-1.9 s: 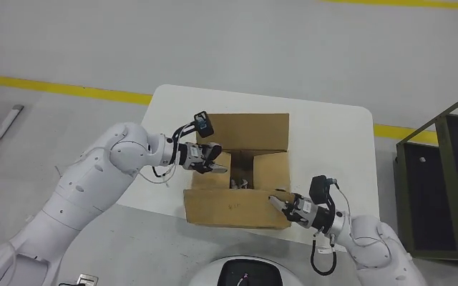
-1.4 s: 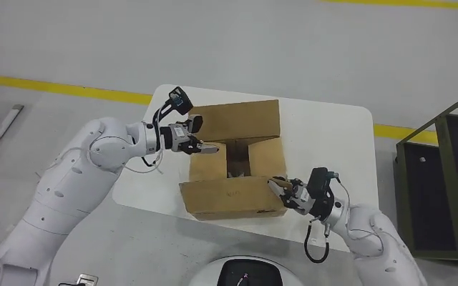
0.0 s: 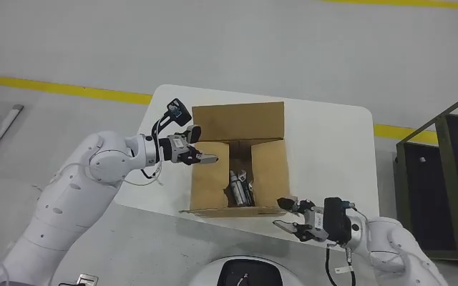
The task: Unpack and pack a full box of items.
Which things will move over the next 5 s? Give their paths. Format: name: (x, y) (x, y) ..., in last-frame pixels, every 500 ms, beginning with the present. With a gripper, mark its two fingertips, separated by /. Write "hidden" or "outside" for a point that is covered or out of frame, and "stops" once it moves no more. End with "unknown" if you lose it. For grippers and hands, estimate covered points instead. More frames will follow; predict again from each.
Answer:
cardboard box: (238, 162) (241, 166) (244, 168) (244, 165) (245, 162) (245, 165) (245, 168) (238, 170) (231, 171) (224, 173) (224, 173)
small white spray bottle: (238, 189) (240, 185) (242, 183) (242, 182) (243, 182) (243, 182) (243, 182) (235, 183) (227, 184) (219, 184) (224, 185)
green-handled adjustable wrench: (246, 188) (248, 184) (250, 182) (250, 181) (250, 180) (250, 180) (250, 180) (244, 182) (238, 184) (232, 185) (232, 185)
round metal flange: (256, 185) (258, 182) (260, 179) (260, 177) (260, 176) (260, 176) (260, 176) hidden hidden hidden hidden
robot's left gripper: (198, 131)/(217, 161) (198, 132)/(217, 163) (199, 133)/(219, 164) (199, 132)/(219, 163) (199, 131)/(218, 162) (199, 131)/(219, 162) (197, 129)/(217, 160) (197, 129)/(217, 160) (197, 129)/(217, 160) (193, 135)/(217, 170) (203, 141)/(225, 177)
robot's right gripper: (273, 227)/(278, 199) (276, 224)/(276, 223) (276, 232)/(276, 225) (276, 235)/(280, 209) (307, 199)/(315, 176) (297, 183)/(297, 182) (274, 201)/(274, 200) (305, 165)/(306, 165) (269, 191)/(269, 191) (296, 159)/(297, 159) (299, 161)/(299, 160)

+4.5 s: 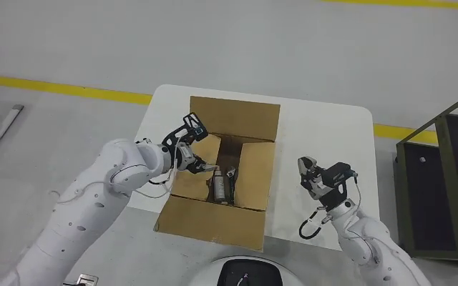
cardboard box: (224, 173) (224, 173) (224, 173) (224, 173) (223, 172) (222, 167) (232, 169) (243, 172) stops
clear plastic water bottle: hidden hidden hidden hidden hidden hidden (217, 174) (228, 177) (229, 177) (226, 177) (223, 177)
small white spray bottle: (219, 184) (224, 185) (224, 185) (224, 185) (223, 184) (221, 179) (230, 181) (243, 184) stops
green-handled adjustable wrench: (232, 185) (232, 185) (232, 185) (231, 185) (230, 184) (229, 180) (239, 182) (252, 186) stops
robot's left gripper: (193, 135)/(217, 170) (203, 141)/(225, 177) (208, 148)/(231, 185) (199, 150)/(223, 182) (196, 147)/(216, 173) (201, 149)/(205, 153) (206, 146)/(208, 147) (204, 142)/(206, 142) (151, 136)/(189, 152) (152, 145)/(190, 163) (144, 128)/(189, 144)
robot's right gripper: (296, 159)/(297, 159) (299, 161)/(299, 160) (301, 162)/(301, 161) (301, 160)/(301, 160) (302, 160)/(302, 160) (302, 160)/(303, 159) (305, 155)/(305, 155) (288, 165)/(288, 165) (286, 166)/(286, 166) (296, 156)/(296, 156) (310, 161)/(311, 161)

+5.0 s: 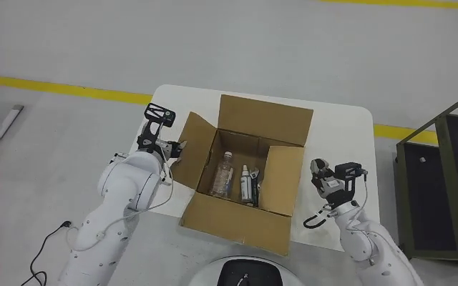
cardboard box: (243, 173) (229, 168) (223, 165) stops
clear plastic water bottle: (223, 177) (212, 177) (208, 177) (206, 177) (202, 177) (199, 177) (198, 176) (196, 176) (197, 176) stops
small white spray bottle: (246, 184) (232, 181) (225, 180) stops
green-handled adjustable wrench: (255, 187) (241, 182) (235, 180) stops
round metal flange: (266, 187) hidden hidden hidden hidden hidden hidden hidden hidden hidden (243, 179)
robot's left gripper: (144, 128)/(189, 144) (157, 123)/(202, 141) (196, 134)/(234, 155) (209, 149)/(242, 164) (215, 160)/(244, 167) (218, 165)/(246, 169) (221, 169)/(246, 167) (232, 163)/(249, 156) (229, 172)/(249, 166) (239, 163)/(249, 152) (266, 155)/(275, 147)
robot's right gripper: (310, 161)/(311, 161) (272, 166)/(272, 166) (306, 158)/(306, 158) (281, 177)/(281, 177) (266, 183)/(267, 183) (318, 154)/(318, 154) (317, 164)/(317, 164) (305, 168)/(305, 168) (300, 170)/(300, 170) (285, 176)/(285, 176) (276, 180)/(276, 179)

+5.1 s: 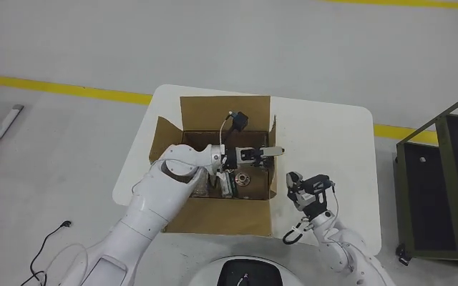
cardboard box: (221, 165) (225, 165) (225, 165) (225, 165) (227, 164) (233, 163) (237, 162) (240, 161) (243, 159) (246, 158) (248, 157)
clear plastic water bottle: (200, 175) hidden hidden hidden (204, 174) (207, 172) (209, 170) (212, 169) (214, 167) (216, 165) (217, 164)
small white spray bottle: (225, 179) (225, 179) (225, 179) (225, 179) (226, 179) (229, 178) (233, 176) (236, 175) (238, 173) (241, 172) (243, 171)
green-handled adjustable wrench: (233, 179) (233, 179) (233, 179) (233, 179) (235, 179) (239, 177) (243, 176) (246, 175) (248, 174) (251, 173) (253, 172)
round metal flange: (243, 179) (243, 179) (243, 179) (243, 179) (244, 179) (249, 178) (253, 177) (256, 176) (259, 174) (262, 173) (263, 172)
robot's left gripper: (272, 158)/(283, 151) (278, 169)/(301, 169) (276, 166)/(300, 165) (278, 168)/(302, 169) (278, 166)/(301, 166) (238, 153)/(267, 163) (219, 158)/(251, 171) (219, 158)/(251, 171) (219, 158)/(251, 171) (219, 158)/(251, 171) (220, 155)/(250, 174)
robot's right gripper: (285, 174)/(286, 174) (341, 159)/(351, 161) (310, 161)/(321, 166) (303, 157)/(309, 160) (298, 163)/(298, 163) (306, 164)/(306, 164) (323, 150)/(343, 149) (333, 144)/(351, 140) (342, 142)/(342, 142) stops

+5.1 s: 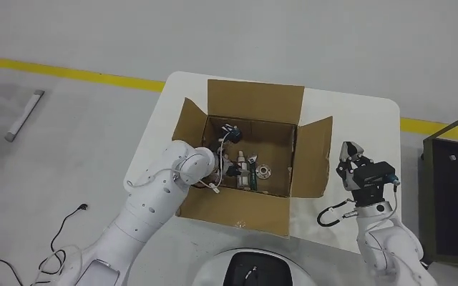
robot's left gripper: (220, 154)/(249, 175) (214, 150)/(246, 165) (209, 151)/(242, 163) (209, 151)/(243, 161) (211, 150)/(244, 161) (210, 149)/(243, 160) (212, 150)/(245, 163) (212, 150)/(245, 163) (212, 150)/(245, 163) (212, 150)/(245, 163) (208, 151)/(241, 168)
robot's right gripper: (342, 142)/(342, 142) (342, 141)/(342, 141) (320, 152)/(362, 137) (304, 166)/(345, 153) (316, 159)/(321, 158) (328, 156)/(329, 156) (336, 161)/(343, 161) (358, 143)/(413, 140) (371, 137)/(400, 135) (385, 135)/(385, 135) (385, 135)/(385, 135)

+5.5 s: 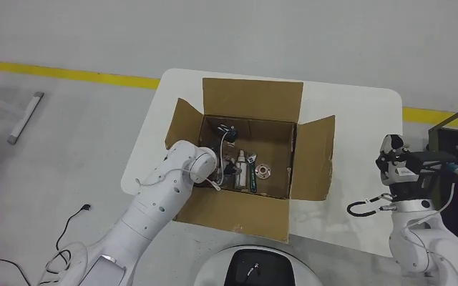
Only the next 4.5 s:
cardboard box: (246, 159) (246, 159) (246, 159) (246, 159) (246, 159) (246, 159) (246, 159) (252, 155) (271, 147) (284, 142)
clear plastic water bottle: (225, 166) (226, 165) (227, 163) (230, 159) (233, 159) (233, 159) (233, 159) (235, 150) (226, 129) (208, 119)
small white spray bottle: (241, 170) (240, 170) (240, 170) (240, 170) (240, 170) (240, 170) (240, 170) (245, 168) (260, 161) (270, 156)
green-handled adjustable wrench: (253, 172) (253, 172) (253, 172) (253, 172) (253, 172) (253, 172) (253, 172) (258, 170) (273, 163) (283, 159)
round metal flange: (263, 171) (263, 171) (263, 171) (263, 171) (263, 171) (263, 171) (263, 171) (269, 168) (284, 162) (293, 159)
robot's left gripper: (211, 154)/(242, 173) (213, 157)/(238, 171) (222, 158)/(236, 165) (226, 153)/(241, 160) (228, 152)/(243, 158) (228, 152)/(243, 158) (228, 152)/(243, 158) (232, 144)/(248, 151) (223, 115)/(241, 125) (190, 122)/(208, 130)
robot's right gripper: (385, 135)/(385, 135) (385, 135)/(385, 135) (385, 135)/(386, 135) (354, 144)/(394, 140) (341, 160)/(381, 153) (316, 167)/(342, 165) (306, 167)/(326, 174) (320, 160)/(320, 160) (346, 149)/(346, 149) (362, 151)/(362, 151)

